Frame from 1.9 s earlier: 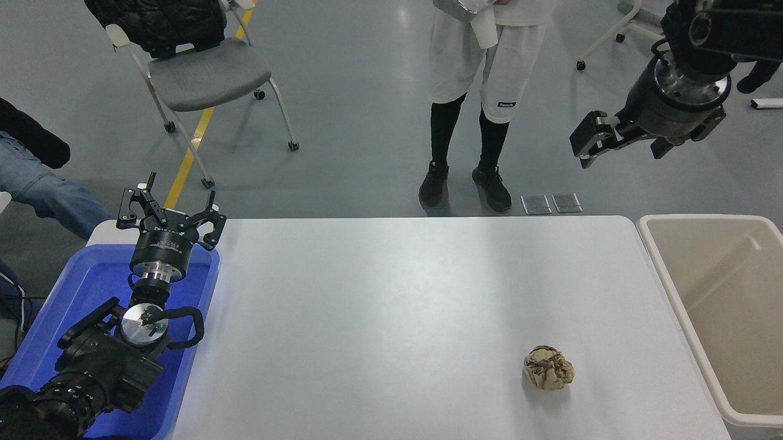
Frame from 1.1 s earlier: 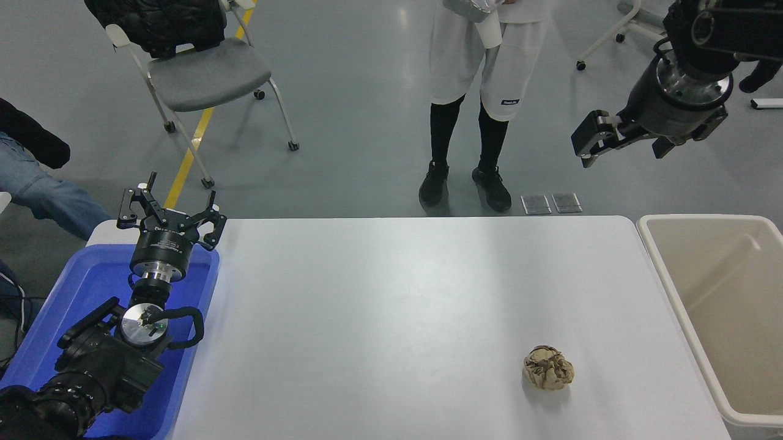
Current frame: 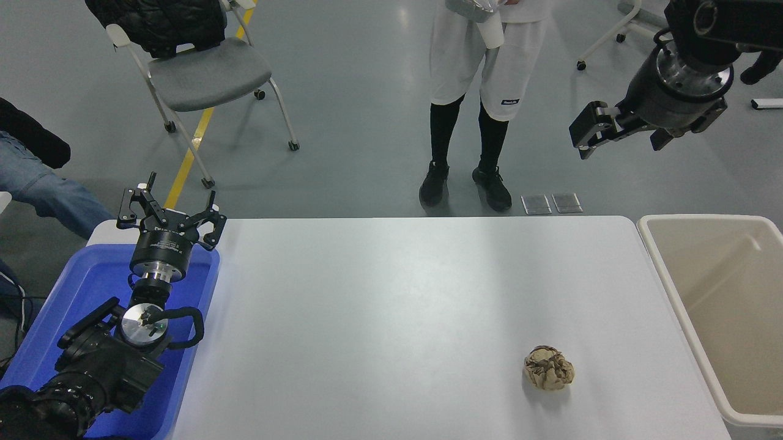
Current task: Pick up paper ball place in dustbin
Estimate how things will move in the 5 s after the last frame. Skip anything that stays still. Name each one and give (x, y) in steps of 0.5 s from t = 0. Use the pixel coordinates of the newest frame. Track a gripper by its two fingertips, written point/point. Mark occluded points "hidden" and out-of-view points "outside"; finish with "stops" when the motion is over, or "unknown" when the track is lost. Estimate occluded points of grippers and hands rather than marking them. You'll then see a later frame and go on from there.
robot's right gripper: (588, 150)/(656, 142) (590, 152)/(658, 145) (582, 202)/(644, 193) (566, 260)/(621, 249) (557, 317)/(610, 305) (536, 340)/(587, 332) (525, 357)/(576, 354) (526, 349)/(575, 345) (528, 357)/(577, 351) (530, 369)/(578, 364) (527, 367)/(574, 363)

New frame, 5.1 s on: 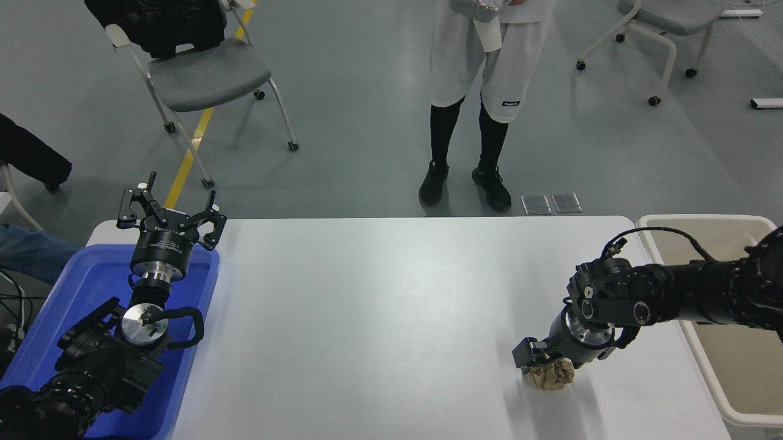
crumpled brown paper ball: (548, 368) (548, 368) (548, 368) (551, 370) (558, 375) (574, 373) (606, 326) (644, 247) (676, 175) (710, 153) (763, 160)
robot's right gripper: (527, 367)/(574, 363) (526, 368)/(573, 365) (525, 369)/(572, 366) (528, 369)/(567, 367) (551, 376)/(551, 376) (567, 373)/(567, 373) (598, 329)/(598, 329) (633, 241)/(633, 241) (662, 168)/(662, 168) (683, 138)/(683, 138) (779, 167)/(779, 167)

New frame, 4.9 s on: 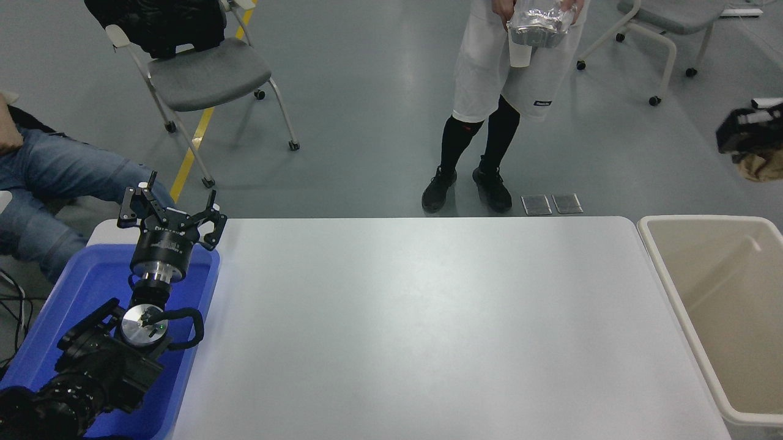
crumpled brown paper ball: (763, 160) hidden hidden hidden hidden (774, 297) (769, 296) (770, 295) hidden hidden hidden
robot's right gripper: (761, 158)/(761, 158) outside outside outside outside (782, 289)/(782, 289) (774, 281)/outside (772, 271)/outside (773, 267)/outside (732, 226)/(730, 274) (656, 189)/(636, 231)

